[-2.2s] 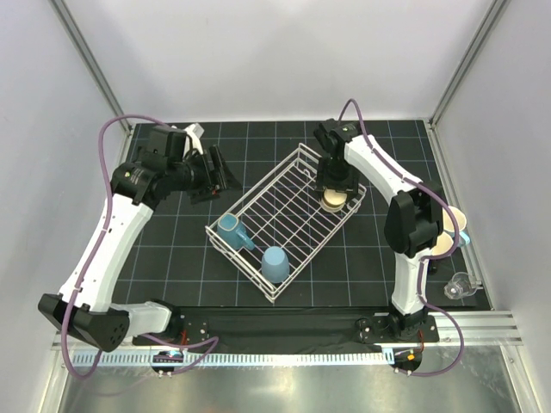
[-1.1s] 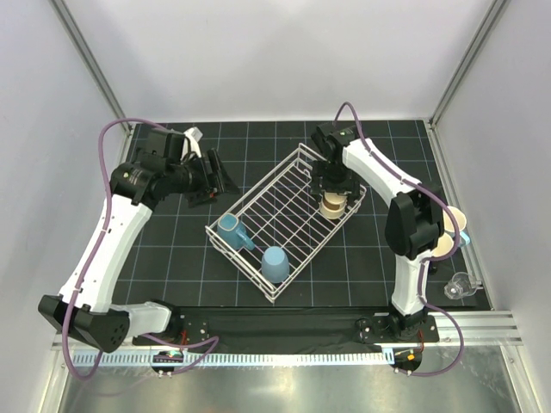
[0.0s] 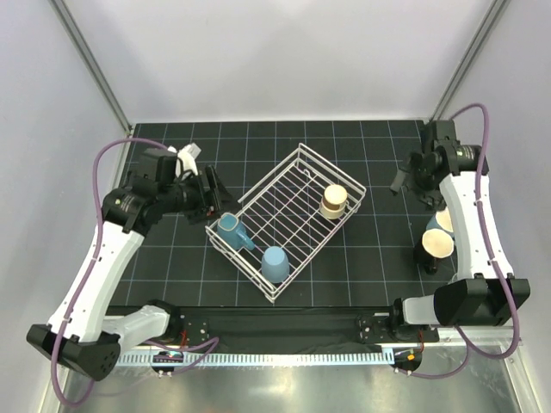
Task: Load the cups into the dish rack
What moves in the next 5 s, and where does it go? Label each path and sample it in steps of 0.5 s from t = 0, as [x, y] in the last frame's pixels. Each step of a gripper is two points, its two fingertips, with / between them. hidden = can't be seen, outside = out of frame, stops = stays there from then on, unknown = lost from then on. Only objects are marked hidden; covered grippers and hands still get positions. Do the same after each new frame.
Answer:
black mug: [433, 250] [433, 250] [433, 249] [430, 240] [421, 216] [366, 161] [331, 145] [319, 150] [316, 150] [314, 149] [309, 157]
robot's left gripper: [222, 215]/[240, 207] [215, 226]/[237, 225] [211, 225]/[236, 231] [210, 223]/[235, 228] [222, 230]/[245, 234] [260, 202]/[274, 197] [294, 187]/[308, 187] [314, 176]/[329, 175] [327, 171]/[330, 170] [322, 172]/[324, 172] [284, 169]/[286, 169]
robot's right gripper: [397, 196]/[425, 208] [404, 235]/[430, 247] [408, 238]/[424, 244] [415, 242]/[418, 243] [410, 200]/[412, 201] [365, 143]/[365, 145] [334, 130]/[333, 131] [324, 141]/[323, 142] [326, 136]/[325, 137] [325, 140]/[321, 152] [344, 161]/[352, 175]

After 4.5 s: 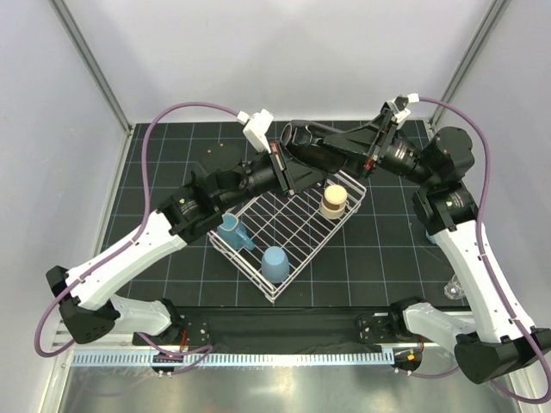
black mug: [313, 150] [309, 158] [304, 166] [301, 169] stops
robot's left gripper: [322, 172]/[324, 172] [284, 169]/[286, 169] [292, 182]/[294, 183] [297, 183]/[300, 184] [296, 188]/[298, 189] [295, 185]/[297, 186] [292, 184]/[301, 185] [291, 180]/[305, 181] [280, 169]/[297, 169] [245, 189]/[265, 189] [209, 214]/[230, 215]
robot's right gripper: [325, 141]/[321, 153] [344, 161]/[352, 175] [361, 184]/[375, 194] [371, 182]/[388, 189] [373, 180]/[390, 187] [373, 180]/[390, 187] [372, 178]/[390, 184] [372, 175]/[390, 181] [366, 182]/[384, 190] [384, 173]/[403, 185] [409, 185]/[428, 196]

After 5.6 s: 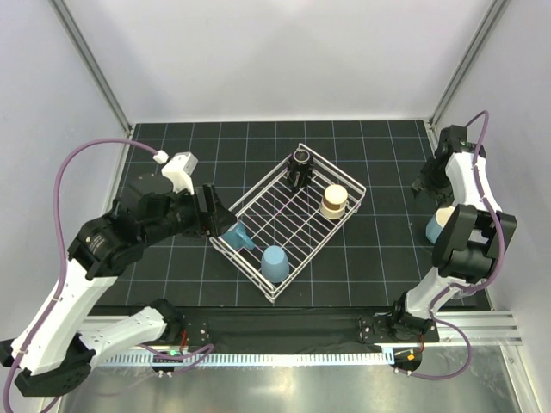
light blue faceted mug: [447, 226] [447, 226] [447, 226] [447, 226] [446, 226] [437, 215] [400, 182] [344, 157] [316, 149] [312, 146] [315, 150]
robot's left gripper: [211, 217]/[235, 218] [213, 215]/[237, 216] [221, 206]/[246, 209] [223, 203]/[248, 206] [215, 207]/[240, 209] [214, 210]/[238, 210] [237, 200]/[262, 201] [278, 189]/[297, 191] [309, 176]/[322, 179] [318, 170]/[323, 171] [319, 172]/[323, 173]
robot's right gripper: [418, 198]/[437, 208] [419, 201]/[437, 211] [424, 193]/[443, 203] [426, 201]/[446, 211] [429, 207]/[444, 215] [431, 215]/[432, 216] [404, 161]/[404, 162] [349, 143]/[349, 144] [327, 134]/[326, 136] [327, 132]/[326, 133] [331, 136]/[330, 137]

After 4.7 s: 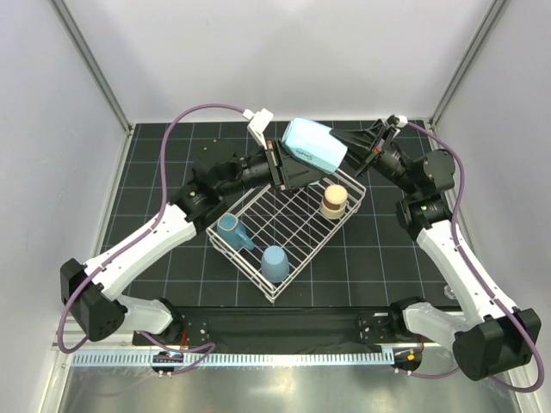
light blue faceted mug: [314, 147] [316, 153] [318, 154] [319, 152] [320, 150] [324, 155] [312, 156] [294, 167] [282, 181] [277, 192] [275, 193]
robot's left gripper: [319, 171]/[323, 172] [317, 177]/[320, 177] [312, 169]/[317, 170] [319, 170]/[324, 171] [322, 171]/[325, 172] [325, 176]/[326, 176] [312, 176]/[314, 176] [278, 171]/[280, 171] [279, 199]/[281, 199] [275, 205]/[277, 205] [272, 206]/[274, 206]
robot's right gripper: [329, 134]/[328, 135] [333, 140]/[332, 142] [334, 141]/[333, 142] [333, 137]/[332, 138] [334, 134]/[333, 135] [333, 132]/[328, 138] [339, 127]/[321, 151] [352, 157]/[354, 184] [356, 191]/[372, 212] [356, 194]/[373, 214] [355, 195]/[372, 215]

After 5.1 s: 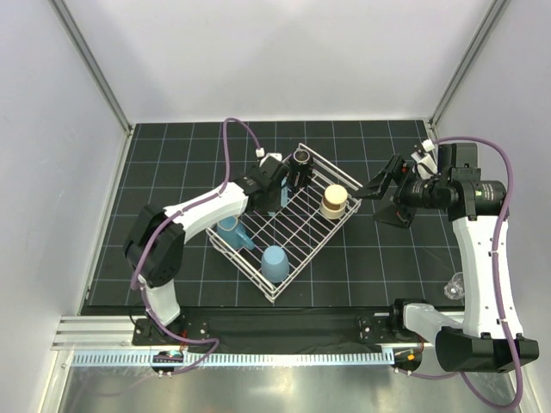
clear glass cup: [461, 286] [461, 286] [461, 286] [461, 286] [461, 286] hidden hidden hidden hidden [445, 268] [393, 179]
robot's left gripper: [272, 207]/[275, 207] [266, 210]/[283, 210] [258, 194]/[279, 193] [245, 203]/[265, 205] [215, 231]/[235, 240] [199, 234]/[221, 247] [193, 229]/[218, 243] [195, 228]/[221, 243] [192, 227]/[219, 242] [192, 223]/[220, 236] [230, 197]/[257, 207]
robot's right gripper: [355, 196]/[372, 215] [353, 195]/[370, 215] [356, 193]/[374, 212] [376, 196]/[398, 216] [431, 215]/[451, 239] [453, 240]/[472, 263] [449, 246]/[465, 266] [445, 260]/[458, 277] [447, 268]/[456, 281] [444, 268]/[445, 269] [396, 173]/[396, 174]

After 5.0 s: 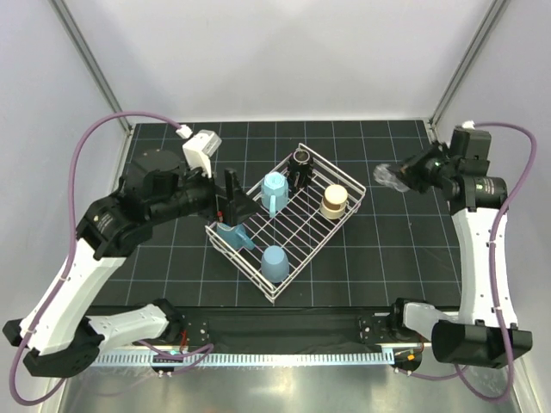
clear glass cup: [392, 176] [278, 154] [241, 161] [232, 175] [228, 182] [225, 185] [233, 187] [269, 193] [306, 207] [309, 224] [311, 230]
robot's left gripper: [233, 197]/[259, 206] [236, 187]/[260, 189] [215, 192]/[235, 189] [217, 190]/[235, 187] [220, 190]/[235, 186] [223, 189]/[233, 187] [222, 192]/[232, 191] [256, 196]/[270, 195] [298, 207]/[313, 212] [299, 220]/[313, 226] [304, 224]/[317, 230]
robot's right gripper: [389, 169]/[389, 169] [279, 148]/[279, 149] [245, 157]/[245, 158] [236, 172]/[236, 173] [234, 179]/[234, 179] [229, 182]/[229, 182] [228, 185]/[231, 191] [323, 180]/[340, 191] [353, 214]/[374, 221] [357, 221]/[380, 227] [361, 221]/[384, 225]

